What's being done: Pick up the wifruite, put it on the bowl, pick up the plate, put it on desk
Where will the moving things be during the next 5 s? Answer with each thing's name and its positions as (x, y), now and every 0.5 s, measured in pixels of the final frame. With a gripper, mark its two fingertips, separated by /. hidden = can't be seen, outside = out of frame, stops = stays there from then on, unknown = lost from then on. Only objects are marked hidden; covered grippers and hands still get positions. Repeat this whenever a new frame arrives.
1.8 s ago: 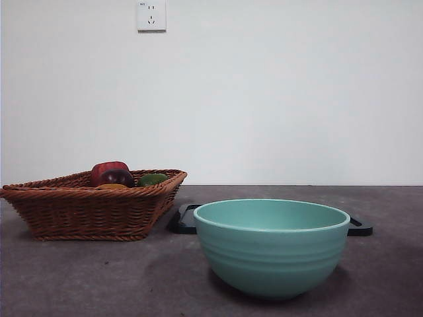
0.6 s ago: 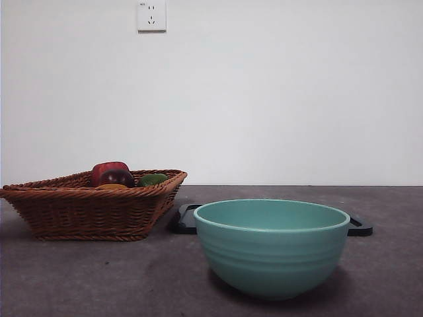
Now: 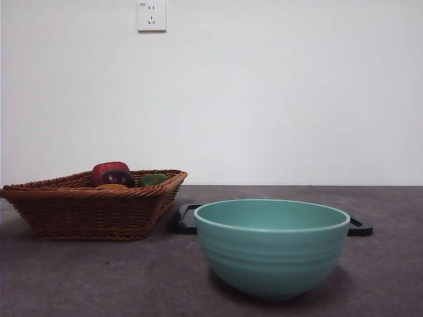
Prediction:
orange fruit: (110, 201) (110, 201) (110, 201) (110, 201) (110, 201) (110, 201) (110, 201) (110, 201) (113, 132) (128, 67) (201, 75)
left gripper: outside outside outside outside outside (40, 94)/(108, 65) (83, 181)/(145, 169) (83, 206)/(131, 202) (86, 134)/(136, 132) (100, 68)/(156, 67) (166, 77)/(235, 74)

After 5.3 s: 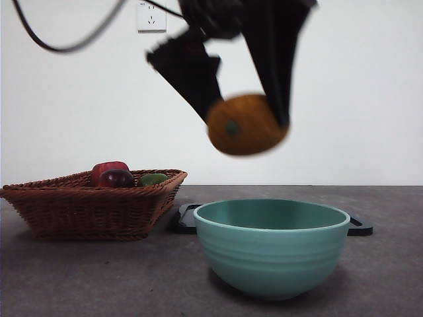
orange fruit: (247, 125) (266, 220) (271, 245) (276, 248) stops
left gripper: (213, 127)/(284, 126) (235, 220)/(303, 232) (237, 242)/(308, 247) (236, 213)/(332, 208) (235, 116)/(332, 85) outside outside outside outside outside outside
right gripper: outside outside outside outside outside outside outside outside outside (329, 177)/(411, 210) (317, 236)/(387, 252)

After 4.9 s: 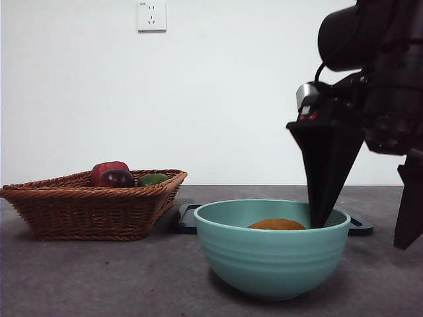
orange fruit: (276, 248) (268, 247) (264, 184) (253, 181) (254, 195) hidden hidden hidden hidden hidden hidden
teal bowl: (272, 247) (273, 246) (267, 184) (253, 180) (254, 194) (257, 200) stops
right gripper: (316, 230)/(399, 248) (321, 250)/(357, 262) (312, 179)/(324, 183) (288, 177)/(294, 178) (285, 193)/(291, 194) (284, 140)/(330, 147) outside outside outside outside outside

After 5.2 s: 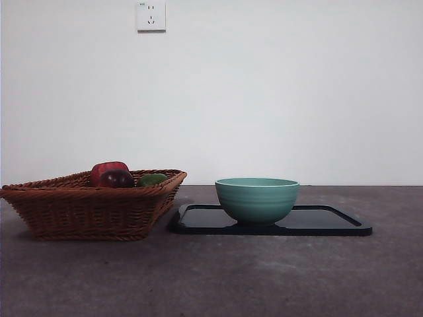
orange fruit: hidden hidden hidden hidden hidden (249, 198) (250, 182) (250, 157) (223, 70) (117, 58) (63, 127)
left gripper: outside (185, 65)/(267, 34) (209, 123)/(279, 109) (226, 172)/(288, 170) (231, 188)/(286, 190) (232, 196)/(281, 199) (233, 181)/(276, 186) (234, 154)/(272, 159) (204, 69)/(245, 71) (94, 54)/(144, 61) (40, 124)/(92, 130)

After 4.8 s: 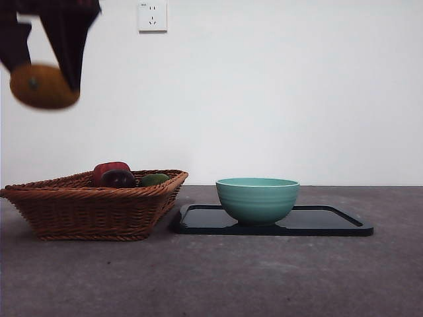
orange fruit: (45, 87) (84, 174) (97, 204) (101, 204) stops
left gripper: (20, 83)/(76, 92) (64, 173)/(111, 176) (79, 203)/(119, 203) (88, 182)/(131, 181) (59, 75)/(115, 59) outside outside outside outside outside outside
right gripper: outside outside outside outside outside outside outside outside outside (275, 114)/(338, 135) (269, 183)/(312, 191)

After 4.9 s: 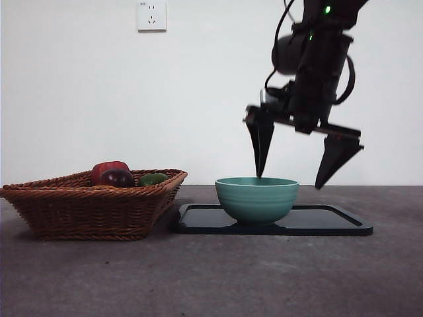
teal bowl: (256, 200) (262, 198) (286, 99) (275, 130) (266, 237) (266, 254) stops
right gripper: (259, 178)/(317, 189) (296, 193)/(300, 194) (327, 89)/(333, 90) (328, 113)/(335, 115) (320, 223)/(329, 225) (318, 239)/(328, 242) (323, 104)/(400, 131) outside outside outside outside

